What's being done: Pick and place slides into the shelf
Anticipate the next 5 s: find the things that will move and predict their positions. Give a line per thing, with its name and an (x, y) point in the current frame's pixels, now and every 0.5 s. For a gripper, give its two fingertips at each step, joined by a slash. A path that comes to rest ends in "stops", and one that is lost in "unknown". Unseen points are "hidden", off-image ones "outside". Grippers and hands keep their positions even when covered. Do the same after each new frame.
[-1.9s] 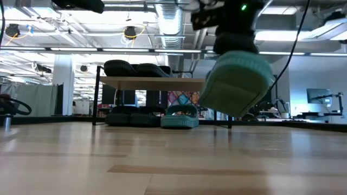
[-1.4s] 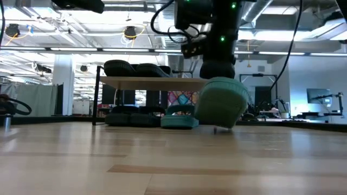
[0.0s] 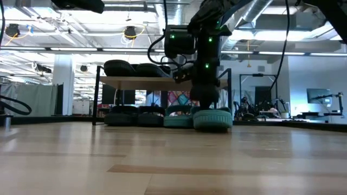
green slide sandal: (212, 119) (213, 115) (213, 112) (211, 115) (209, 117) stops
robot's left gripper: (103, 12)/(105, 9) (104, 12)/(106, 10) (104, 13)/(106, 11) (104, 14)/(106, 11) (104, 14)/(106, 11) (104, 14)/(106, 11) (104, 14)/(106, 11) (104, 14)/(106, 11) (106, 21)/(108, 20) (108, 32)/(110, 32) (109, 30)/(111, 30)
robot's right gripper: (201, 113)/(201, 113) (198, 107)/(198, 107) (200, 107)/(200, 107) (198, 111)/(199, 108) (200, 108)/(201, 105) (201, 108)/(203, 103) (202, 111)/(204, 102) (208, 110)/(211, 100) (201, 76)/(204, 72) (201, 84)/(201, 84) (200, 103)/(200, 103)

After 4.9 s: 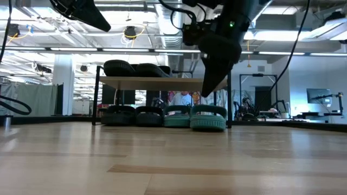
robot's left gripper: (109, 31)/(111, 31) (110, 27)/(113, 27) (110, 27)/(113, 27) (110, 27)/(113, 27) (110, 27)/(112, 28) (110, 27)/(112, 27) (110, 28)/(112, 27) (109, 27)/(112, 27) (109, 28)/(111, 27) (109, 28)/(111, 28) outside
robot's right gripper: (201, 98)/(201, 98) (202, 111)/(202, 111) (202, 125)/(202, 125) (204, 123)/(204, 123) (208, 121)/(208, 121) (207, 121)/(207, 121) (205, 121)/(205, 121) (205, 120)/(205, 120) (198, 119)/(198, 119) (208, 119)/(208, 119) (199, 65)/(199, 65)

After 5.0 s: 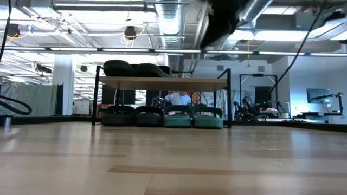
robot's left gripper: outside outside outside outside outside outside (84, 8)/(85, 3) (91, 18)/(92, 13) (95, 36)/(95, 31) stops
robot's right gripper: (199, 58)/(199, 58) outside outside outside outside outside outside outside outside outside (263, 14)/(263, 14)

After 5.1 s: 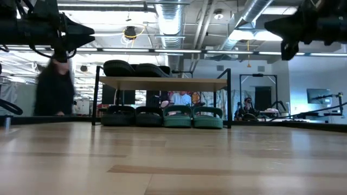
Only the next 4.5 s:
robot's left gripper: (95, 38)/(96, 33) (95, 39)/(96, 34) (96, 55)/(97, 51) (96, 59)/(97, 55) (89, 52)/(84, 46) (90, 56)/(86, 51) stops
robot's right gripper: (264, 22)/(264, 22) (274, 26)/(274, 26) (272, 47)/(272, 47) stops

